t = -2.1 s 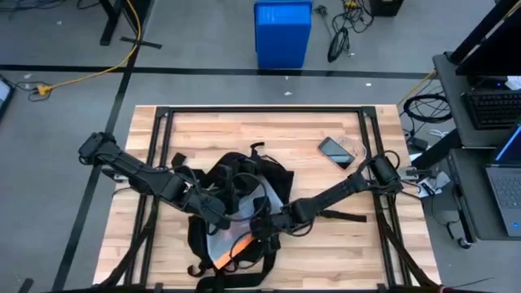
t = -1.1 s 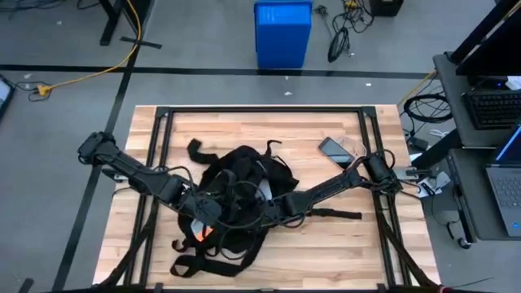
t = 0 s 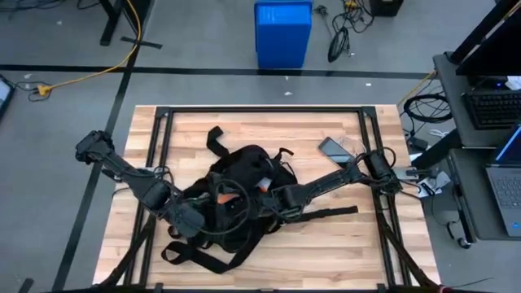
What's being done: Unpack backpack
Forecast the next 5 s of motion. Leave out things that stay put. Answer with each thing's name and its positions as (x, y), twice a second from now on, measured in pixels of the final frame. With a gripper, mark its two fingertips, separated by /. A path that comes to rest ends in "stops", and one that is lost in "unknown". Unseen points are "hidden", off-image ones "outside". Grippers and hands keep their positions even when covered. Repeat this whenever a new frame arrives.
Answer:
black backpack: (236, 201) (234, 198) (236, 194) (236, 192) (236, 190) (237, 190) (237, 193) (247, 199) (261, 198) stops
translucent pouch with orange zipper: (238, 194) (234, 193) (232, 191) (232, 190) (233, 190) (234, 190) (235, 191) (241, 193) (245, 187) stops
left gripper: (237, 199)/(230, 193) (230, 209)/(222, 201) (226, 219)/(216, 211) (225, 216)/(210, 210) (225, 208)/(209, 205) (224, 208)/(211, 206) (219, 222)/(212, 218) (217, 221)/(206, 214) (233, 212)/(217, 208) (235, 204)/(220, 203) (233, 205)/(225, 203)
right gripper: (243, 203)/(240, 199) (241, 199)/(239, 195) (240, 193)/(237, 189) (240, 191)/(237, 187) (240, 191)/(238, 186) (241, 190)/(239, 186) (241, 195)/(239, 190) (248, 192)/(246, 188) (253, 182)/(251, 178) stops

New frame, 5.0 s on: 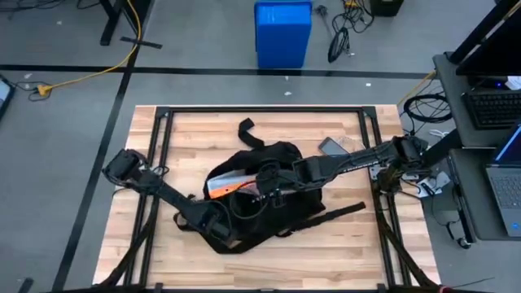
black backpack: (263, 197) (265, 203) (261, 211) (259, 211) (257, 197) (258, 189) (261, 183) (264, 177) (260, 195) (256, 214) (252, 210)
translucent pouch with orange zipper: (247, 184) (249, 193) (246, 200) (249, 203) (245, 192) (239, 185) (233, 178) (229, 172) (242, 190) (250, 208) (246, 208)
left gripper: (233, 205)/(225, 203) (237, 223)/(231, 220) (233, 236)/(229, 232) (229, 242)/(225, 237) (219, 242)/(212, 236) (221, 238)/(214, 231) (227, 232)/(218, 226) (231, 225)/(222, 219) (229, 235)/(221, 227) (227, 243)/(220, 235) (225, 243)/(218, 234)
right gripper: (255, 181)/(252, 177) (255, 186)/(252, 181) (252, 193)/(249, 188) (254, 197)/(252, 192) (255, 183)/(253, 179) (252, 173)/(249, 169) (246, 164)/(245, 159) (242, 153)/(240, 149) (247, 175)/(245, 171) (251, 195)/(250, 191) (255, 200)/(253, 195)

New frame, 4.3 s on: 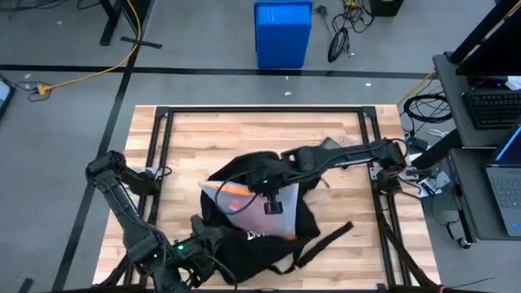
black backpack: (257, 215) (254, 211) (250, 208) (259, 202) (266, 194) (266, 190) (271, 185) (275, 180) (276, 177) stops
translucent pouch with orange zipper: (252, 208) (248, 208) (243, 208) (248, 219) (257, 223) (271, 203) (278, 189) (276, 186) (274, 183) stops
left gripper: (228, 243)/(221, 235) (226, 243)/(219, 235) (224, 243)/(217, 234) (224, 242)/(216, 233) (232, 238)/(224, 229) (253, 216)/(246, 208) (263, 198)/(256, 190) (261, 191)/(254, 184) (259, 187)/(252, 180) (257, 186)/(250, 180) (255, 186)/(247, 180)
right gripper: (250, 193)/(248, 189) (254, 198)/(252, 194) (257, 202)/(255, 198) (269, 201)/(264, 196) (275, 191)/(268, 185) (283, 181)/(272, 176) (301, 172)/(288, 169) (308, 176)/(295, 172) (312, 180)/(299, 174) (308, 186)/(300, 176) (307, 204)/(309, 189)

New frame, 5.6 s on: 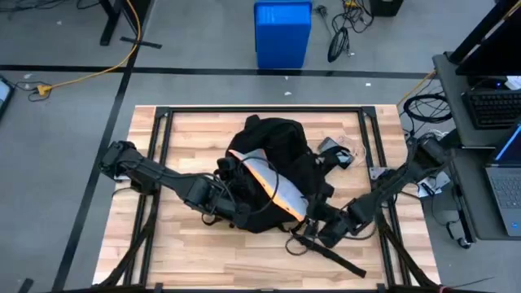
black backpack: (273, 177) (266, 177) (256, 188) (246, 198) (240, 201) (237, 202) (236, 203) (237, 200) (235, 206) (229, 220) (230, 225)
translucent pouch with orange zipper: (269, 182) (258, 176) (249, 177) (240, 179) (236, 181) (233, 186) (236, 187) (245, 190) (252, 198) (251, 214) (244, 208)
left gripper: (255, 186)/(247, 180) (253, 195)/(247, 188) (243, 209)/(237, 202) (233, 222)/(227, 215) (227, 224)/(220, 218) (217, 224)/(204, 219) (240, 222)/(225, 218) (250, 215)/(235, 215) (248, 223)/(232, 223) (229, 240)/(216, 237) (222, 245)/(210, 237)
right gripper: (299, 211)/(308, 200) (292, 189)/(296, 184) (286, 185)/(290, 181) (280, 182)/(283, 179) (278, 182)/(281, 179) (278, 186)/(281, 182) (280, 186)/(283, 183) (285, 188)/(288, 184) (290, 195)/(294, 191) (291, 216)/(294, 212) (290, 212)/(293, 208)

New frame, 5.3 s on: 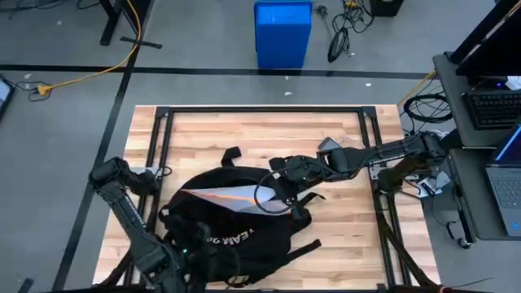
translucent pouch with orange zipper: (239, 200) (239, 200) (242, 200) (245, 202) (246, 206) (244, 204) (235, 210) (226, 211) (225, 213) stops
left gripper: (220, 247)/(208, 236) (252, 228)/(237, 222) (262, 218)/(246, 217) (265, 218)/(251, 218) (256, 223)/(247, 222) (252, 228)/(247, 226) (250, 235)/(245, 232) stops
right gripper: (289, 205)/(293, 202) (291, 203)/(295, 200) (293, 203)/(297, 200) (294, 204)/(298, 201) (292, 205)/(297, 202) (287, 208)/(293, 204) (269, 209)/(278, 205) (257, 208)/(267, 204) (256, 210)/(268, 206) (261, 214)/(271, 209) (269, 221)/(276, 214)

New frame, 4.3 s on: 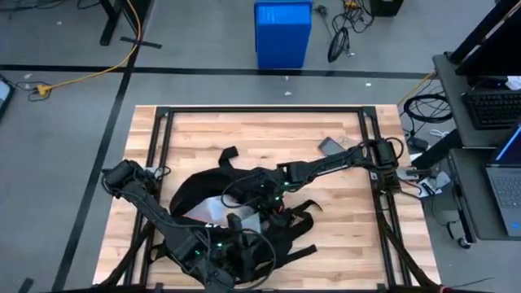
black backpack: (231, 227) (232, 227) (232, 226) (229, 215) (227, 211) stops
translucent pouch with orange zipper: (225, 214) (226, 215) (227, 216) (232, 205) stops
left gripper: (256, 238)/(251, 235) (253, 238)/(248, 234) (250, 237)/(244, 234) (259, 214)/(253, 211) (257, 213)/(249, 209) (240, 208)/(229, 203) (237, 200)/(225, 196) (244, 196)/(234, 197) (252, 192)/(243, 198) (255, 186)/(249, 193) (256, 177)/(253, 185)
right gripper: (257, 212)/(269, 208) (266, 219)/(274, 212) (274, 225)/(279, 216) (271, 214)/(273, 207) (267, 213)/(269, 207) (265, 215)/(266, 209) (264, 214)/(265, 208) (263, 212)/(264, 207) (262, 211)/(263, 205) stops

